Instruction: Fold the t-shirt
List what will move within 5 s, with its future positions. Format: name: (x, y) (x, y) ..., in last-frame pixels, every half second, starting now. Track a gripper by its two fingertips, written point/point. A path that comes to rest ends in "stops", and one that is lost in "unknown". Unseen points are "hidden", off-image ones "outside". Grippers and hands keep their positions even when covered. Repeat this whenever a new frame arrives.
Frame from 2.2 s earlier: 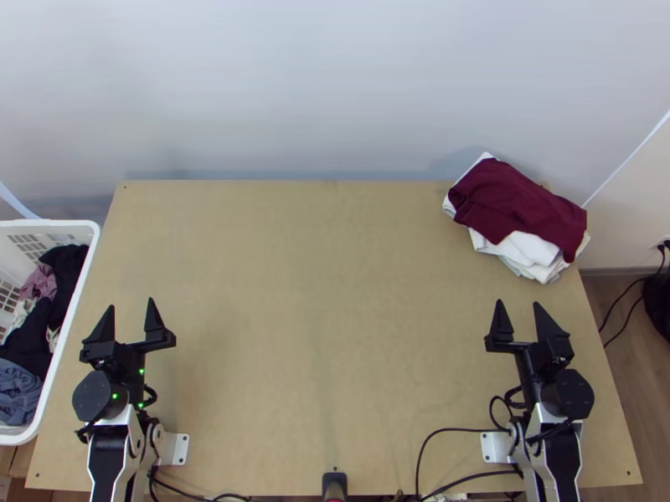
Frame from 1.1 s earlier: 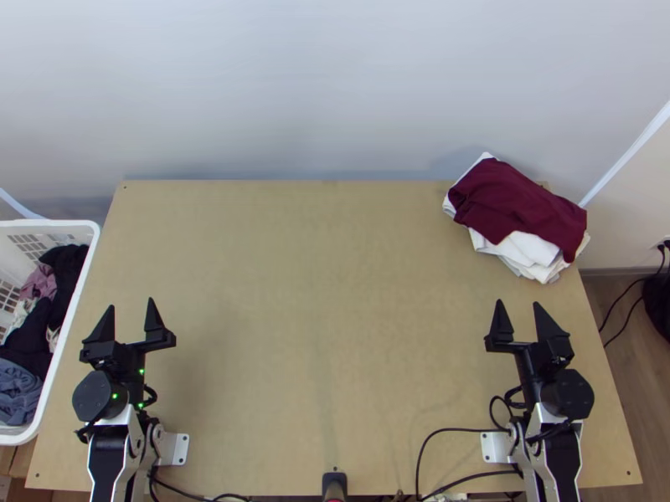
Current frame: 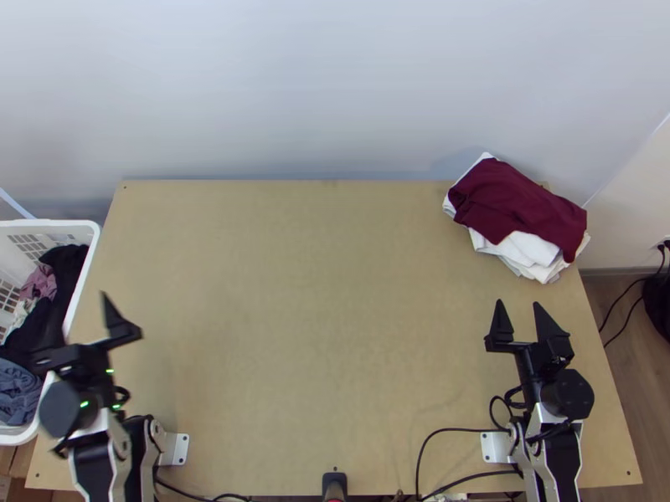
dark navy t-shirt: (28, 340) (28, 340) (28, 340) (28, 340) (28, 340) (25, 338) (15, 335) (13, 288) (43, 247) (107, 256) (183, 281)
robot's left gripper: (87, 295)/(87, 295) outside outside outside (20, 329)/(20, 329) (23, 327)/(23, 327) outside outside outside (141, 200)/(141, 200) (282, 274)/(282, 274)

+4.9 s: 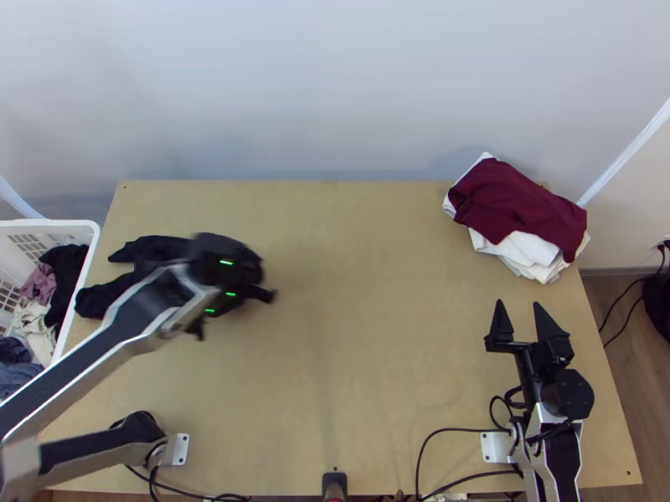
dark navy t-shirt: (167, 278) (244, 293) (305, 305) stops
robot's left gripper: (261, 263)/(261, 263) (364, 290)/(364, 290) (438, 287)/(438, 287) (351, 234)/(351, 234) (290, 263)/(290, 263) (255, 284)/(255, 284) (255, 297)/(255, 297) (244, 295)/(244, 295) (225, 294)/(225, 294) (211, 304)/(211, 304) (208, 307)/(208, 307)
robot's right gripper: (518, 299)/(518, 299) (518, 299)/(518, 299) (518, 299)/(518, 299) (518, 300)/(518, 300) (518, 300)/(518, 300) (514, 300)/(514, 300) (490, 303)/(490, 303) (503, 285)/(503, 285) (420, 237)/(420, 237) (313, 232)/(313, 232) (278, 242)/(278, 242)

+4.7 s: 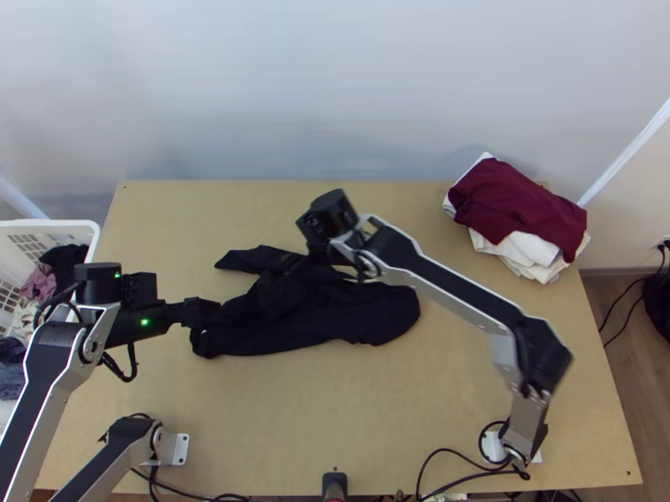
dark navy t-shirt: (305, 305) (305, 305) (305, 305) (305, 305) (305, 303) (306, 298) (307, 293) (308, 289) (303, 230) (323, 208) (331, 223)
robot's left gripper: (209, 306)/(209, 306) (207, 308)/(207, 308) (207, 308)/(207, 308) (208, 303)/(208, 303) (240, 303)/(240, 303) (272, 293)/(272, 293) (276, 291)/(276, 291) (242, 247)/(242, 247) (188, 188)/(188, 188) (166, 180)/(166, 180) (208, 294)/(208, 294)
robot's right gripper: (292, 243)/(292, 243) (271, 240)/(271, 240) (263, 250)/(263, 250) (264, 257)/(264, 257) (280, 246)/(280, 246) (298, 234)/(298, 234) (306, 231)/(306, 231) (338, 194)/(338, 194) (387, 121)/(387, 121) (431, 88)/(431, 88) (425, 162)/(425, 162)

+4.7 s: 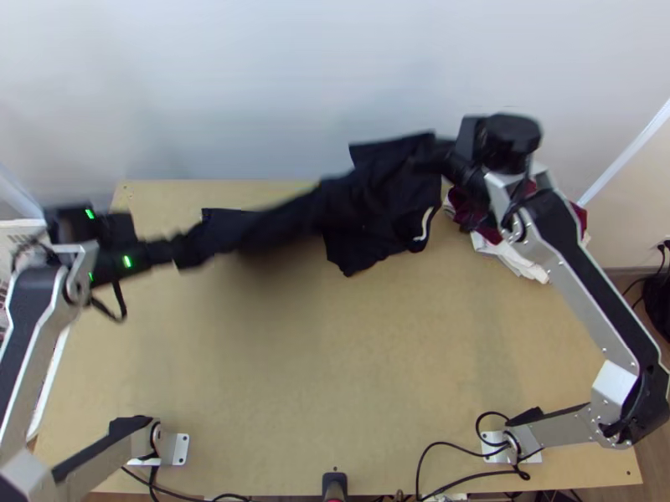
dark navy t-shirt: (338, 208) (327, 233) (315, 259) (310, 270) (310, 270) (310, 270) (310, 270) (311, 246) (308, 201) (315, 247) (322, 294)
robot's left gripper: (191, 243)/(191, 243) (224, 315)/(224, 315) (238, 284)/(238, 284) (224, 244)/(224, 244) (215, 274)/(215, 274) (218, 276)/(218, 276) (229, 261)/(229, 261) (184, 201)/(184, 201) (96, 105)/(137, 91) (25, 51)/(76, 31) outside
robot's right gripper: (424, 133)/(424, 133) (420, 184)/(420, 184) (408, 213)/(408, 213) (403, 222)/(403, 222) (398, 226)/(398, 226) (399, 226)/(399, 226) (401, 225)/(401, 225) (434, 188)/(434, 188) (471, 86)/(471, 86) (511, 33)/(511, 33) outside

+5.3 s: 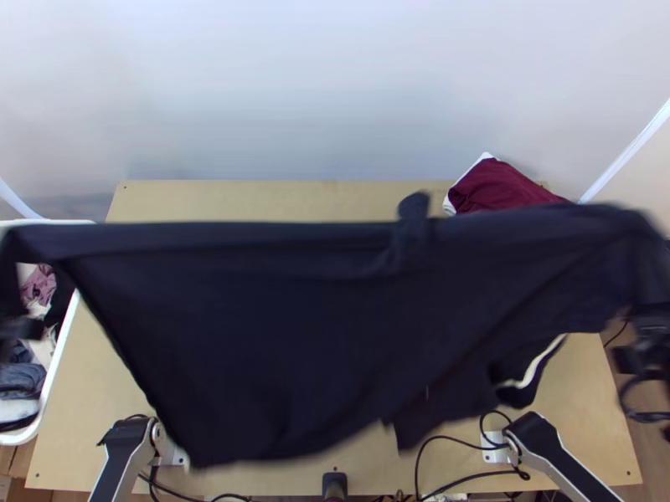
dark navy t-shirt: (326, 322) (314, 378) (314, 338) (309, 292) stops
robot's left gripper: outside (139, 285)/(175, 276) (181, 244)/(192, 240) (193, 202)/(193, 202) (180, 186)/(180, 186) (157, 184)/(157, 184) (154, 197)/(154, 197) (151, 203)/(151, 203) (150, 205)/(150, 205) (175, 262)/(175, 262) (164, 361)/(164, 361)
robot's right gripper: (656, 210)/(656, 210) (447, 271)/(447, 271) (419, 220)/(419, 220) (406, 189)/(406, 189) (409, 171)/(409, 171) (444, 247)/(444, 247) (441, 342)/(441, 342) (428, 346)/(428, 346) (414, 349)/(414, 349) stops

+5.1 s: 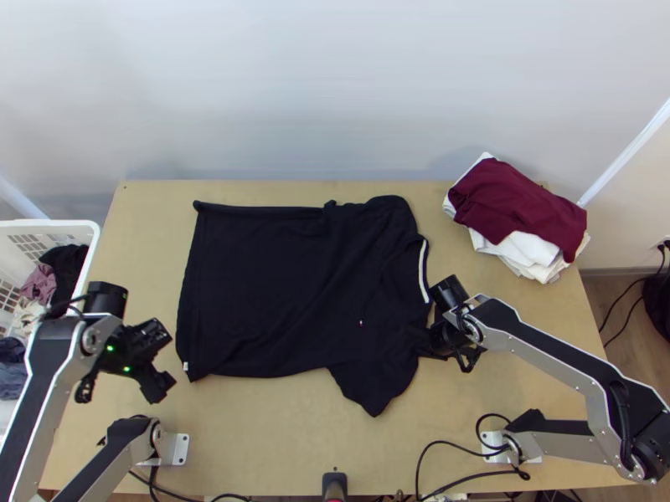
dark navy t-shirt: (309, 293) (309, 293) (309, 293) (312, 288) (316, 282) (305, 235) (290, 177) (275, 120) (306, 150) (321, 236) (308, 327)
robot's left gripper: (167, 367)/(167, 367) (189, 374)/(189, 374) (194, 368)/(194, 368) (183, 342)/(183, 342) (196, 311)/(196, 311) (190, 234)/(190, 234) (130, 133)/(130, 133) (76, 34)/(76, 34) (10, 30)/(10, 30) outside (131, 267)/(131, 267)
robot's right gripper: (413, 350)/(413, 350) (414, 350)/(414, 350) (416, 348)/(416, 348) (417, 347)/(417, 347) (420, 344)/(420, 344) (446, 237)/(446, 237) (457, 135)/(457, 135) (470, 20)/(470, 20) outside (625, 151)/(625, 151) (488, 210)/(488, 210)

